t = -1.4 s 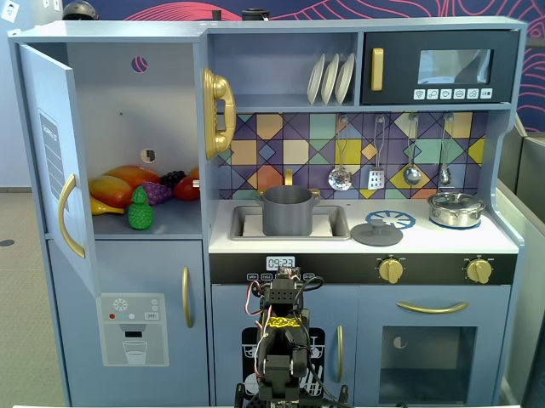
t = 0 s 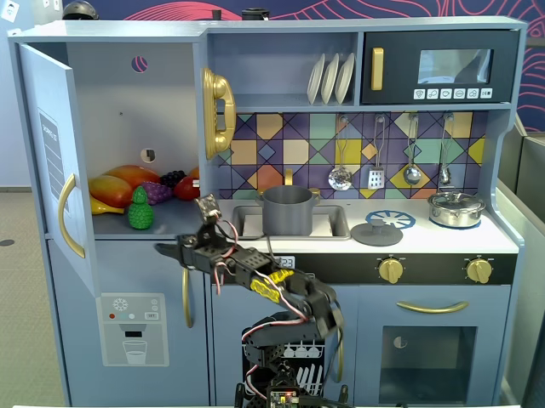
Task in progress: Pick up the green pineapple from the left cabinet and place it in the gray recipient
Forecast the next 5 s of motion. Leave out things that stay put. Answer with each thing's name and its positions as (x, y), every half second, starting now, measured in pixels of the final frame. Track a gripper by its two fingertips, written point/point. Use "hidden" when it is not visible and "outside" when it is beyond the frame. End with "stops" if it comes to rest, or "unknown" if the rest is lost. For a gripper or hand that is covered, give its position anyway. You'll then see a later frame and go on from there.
green toy pineapple: (140, 210) (140, 210) (138, 209) (138, 207) (145, 194) (177, 174) (256, 150) (278, 168) hidden hidden hidden
black robot gripper: (154, 247)/(159, 245) (136, 233)/(151, 228) (123, 224)/(147, 216) (121, 218)/(145, 211) (129, 205)/(151, 198) (160, 185)/(184, 179) (245, 162)/(266, 160) (267, 172)/(288, 172) (275, 175)/(299, 175) (276, 190)/(297, 190) (281, 257)/(290, 257)

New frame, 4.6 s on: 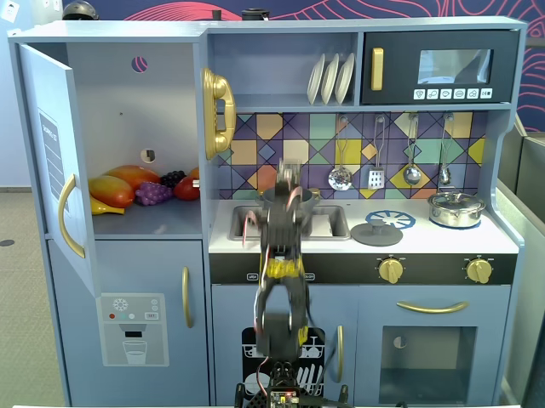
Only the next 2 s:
black robot gripper: (277, 194)/(295, 194) (282, 273)/(289, 273) (282, 290)/(288, 290) stops

